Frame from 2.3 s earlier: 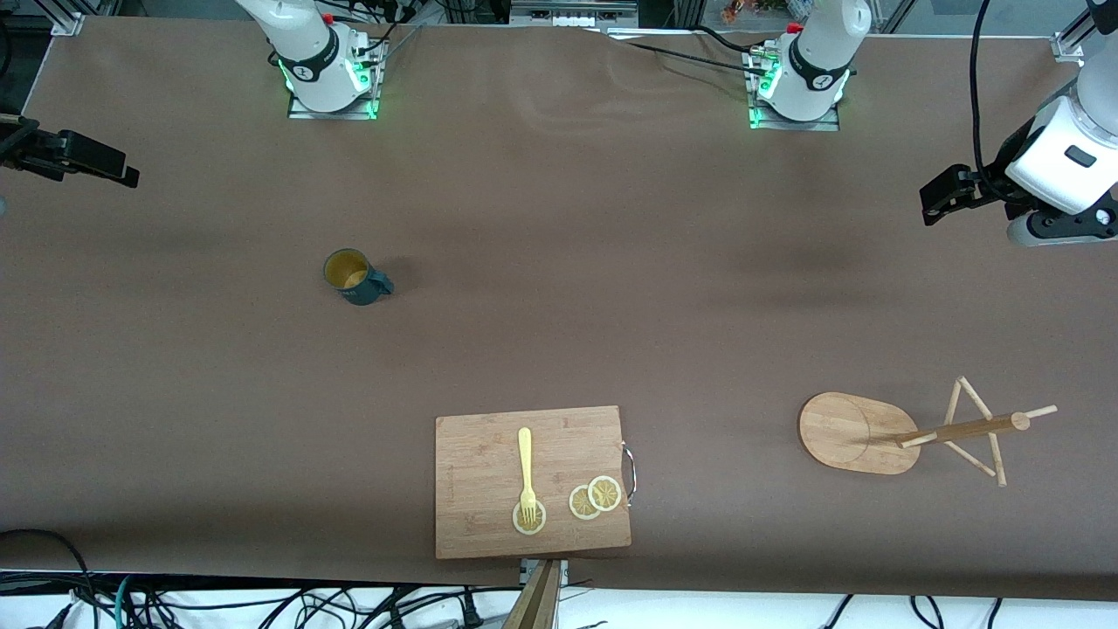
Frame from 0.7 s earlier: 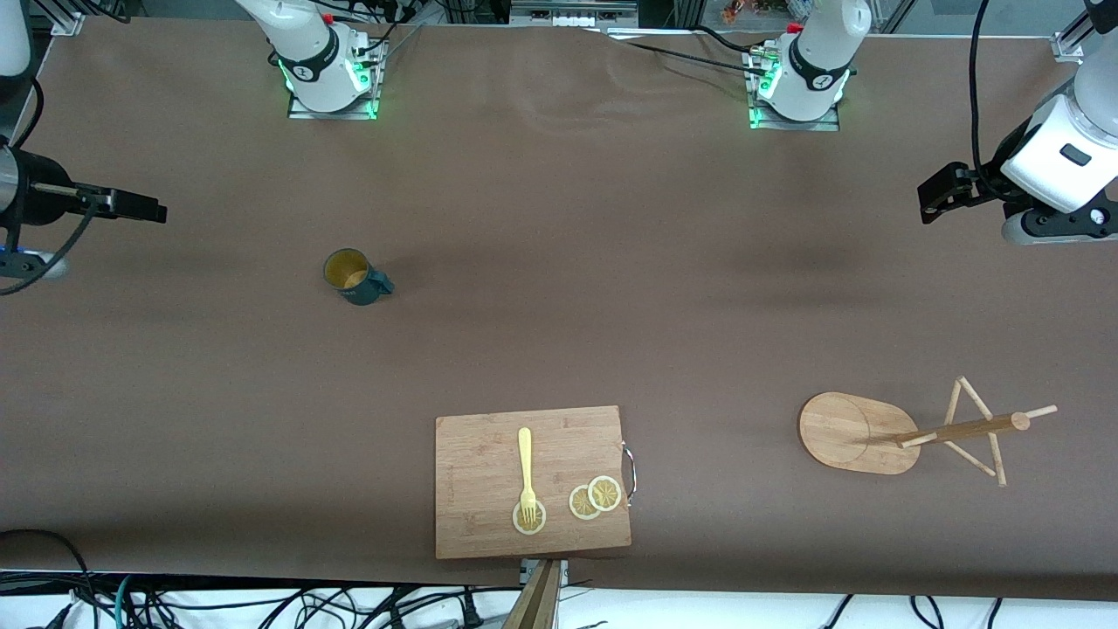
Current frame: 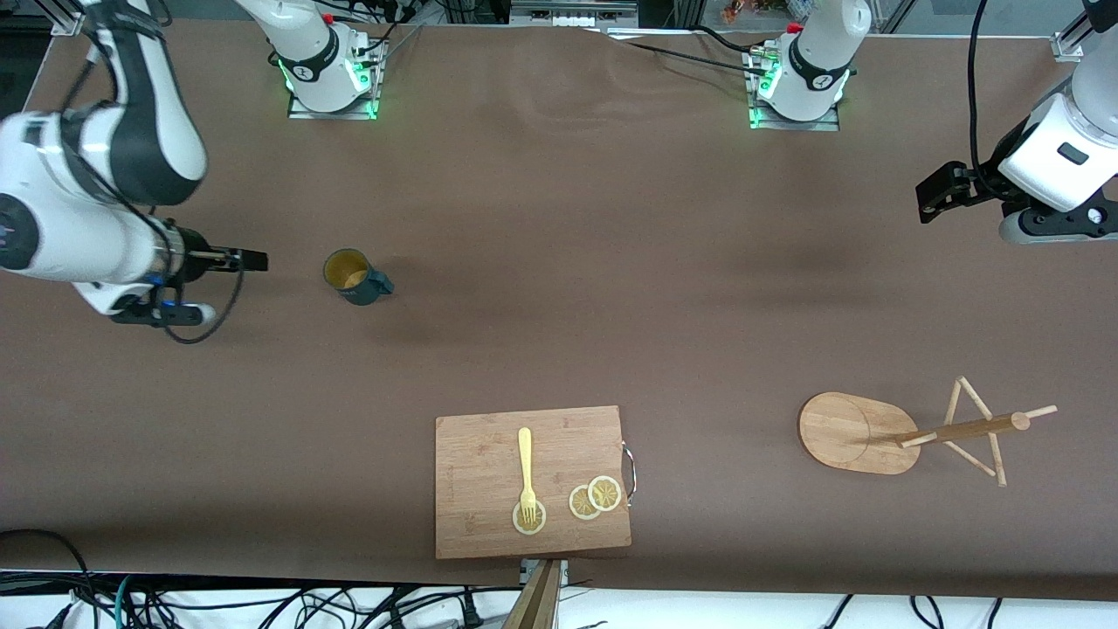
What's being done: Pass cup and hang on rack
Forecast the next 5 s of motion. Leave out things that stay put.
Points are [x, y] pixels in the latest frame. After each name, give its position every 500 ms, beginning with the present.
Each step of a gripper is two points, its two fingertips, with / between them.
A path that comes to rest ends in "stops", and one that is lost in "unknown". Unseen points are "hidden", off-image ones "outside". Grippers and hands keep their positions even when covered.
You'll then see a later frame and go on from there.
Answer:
teal mug with yellow interior: [356, 278] [356, 278] [356, 278] [356, 277] [354, 275] [376, 287] [472, 301] [584, 300] [623, 274] [634, 259] [634, 257]
robot's right gripper: [211, 262]/[263, 264] [262, 263]/[309, 266] [287, 263]/[332, 269] [302, 262]/[344, 268] [321, 266]/[331, 267] [335, 286]/[337, 286] [440, 304]/[442, 304] [558, 295]/[561, 295] [597, 272]/[599, 272] [611, 248]/[614, 248] [590, 247]/[624, 249]

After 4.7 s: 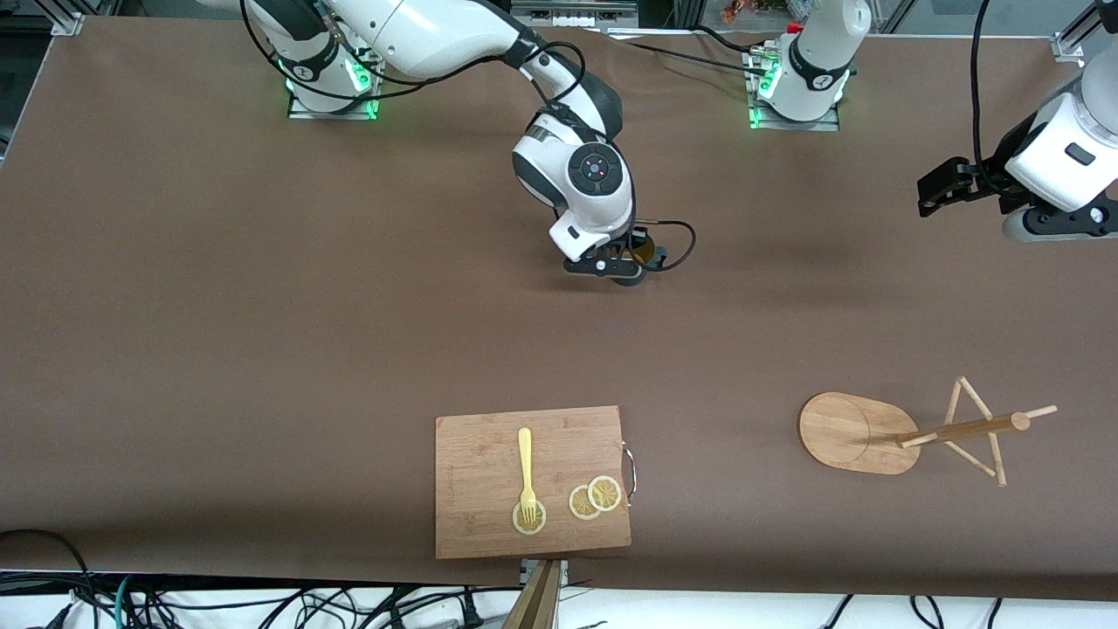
robot's left gripper: [924, 207]/[997, 206] [924, 208]/[998, 206] [927, 209]/[1001, 207] [925, 209]/[999, 207] [922, 209]/[996, 207] [921, 206]/[994, 205] [918, 204]/[991, 203] [917, 203]/[990, 202] [917, 206]/[991, 205] [875, 205]/[946, 208] [857, 216]/[920, 217]
robot's right gripper: [605, 249]/[617, 249] [576, 240]/[622, 244] [491, 259]/[546, 259] [344, 286]/[410, 285] [147, 292]/[224, 287] [84, 220]/[160, 222] [81, 190]/[158, 192] [35, 157]/[114, 164] stops

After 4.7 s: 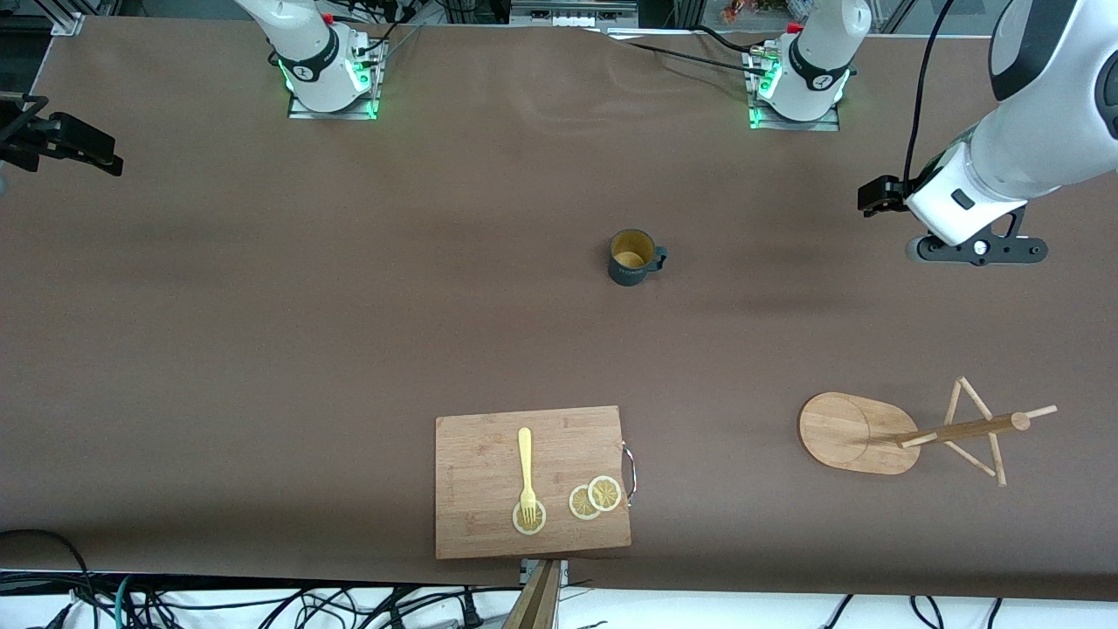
teal mug with yellow interior: [634, 257] [634, 257] [634, 257] [634, 257] [634, 257] [634, 257] [634, 257] [633, 258] [633, 259] [642, 265] [734, 286]
robot's left gripper: [868, 208]/[937, 211] [849, 224]/[908, 224] [819, 231]/[866, 247] [804, 226]/[832, 260] [776, 226]/[786, 270] [728, 236]/[732, 280] [666, 254]/[668, 297] [650, 250]/[651, 293] [645, 256]/[645, 283] [650, 268]/[650, 278] [733, 288]/[735, 299]

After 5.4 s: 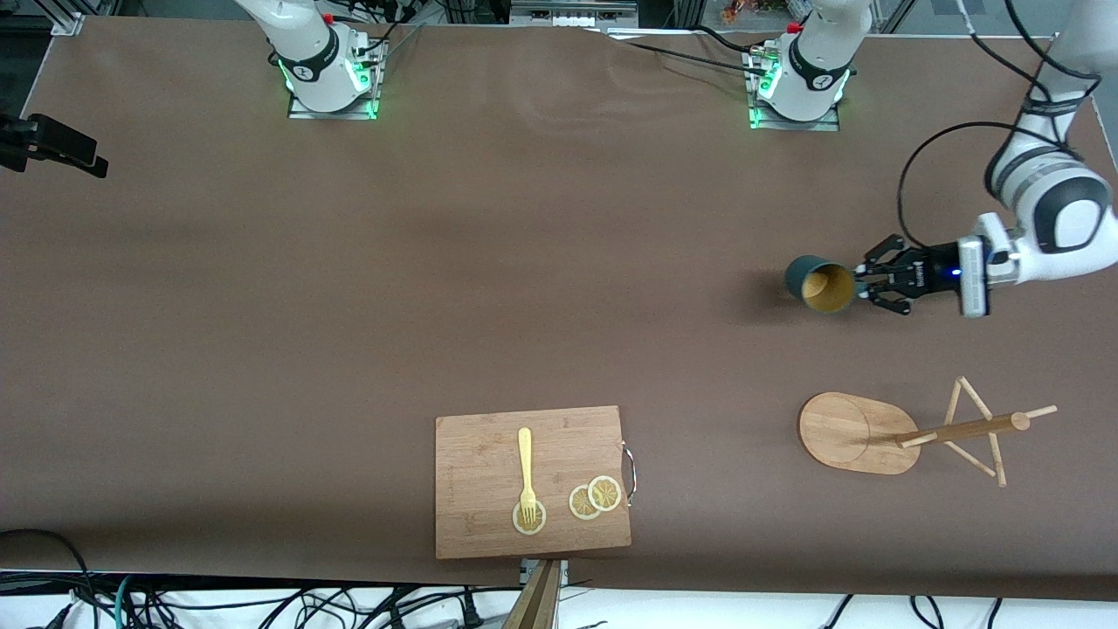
teal mug with yellow interior: [821, 283] [896, 281] [923, 301] [938, 330] [952, 358] [966, 379] [968, 386] [949, 398] stops
robot's left gripper: [829, 281]/[830, 292] [904, 271]/[902, 281] [932, 284]/[928, 291] [953, 316]/[947, 319] [968, 337]/[961, 338] [978, 354]/[970, 353] [980, 363]/[972, 361] [992, 375]/[974, 370] [1027, 371]/[1002, 363] [1072, 328]/[1079, 330] [1029, 285]/[1084, 300]

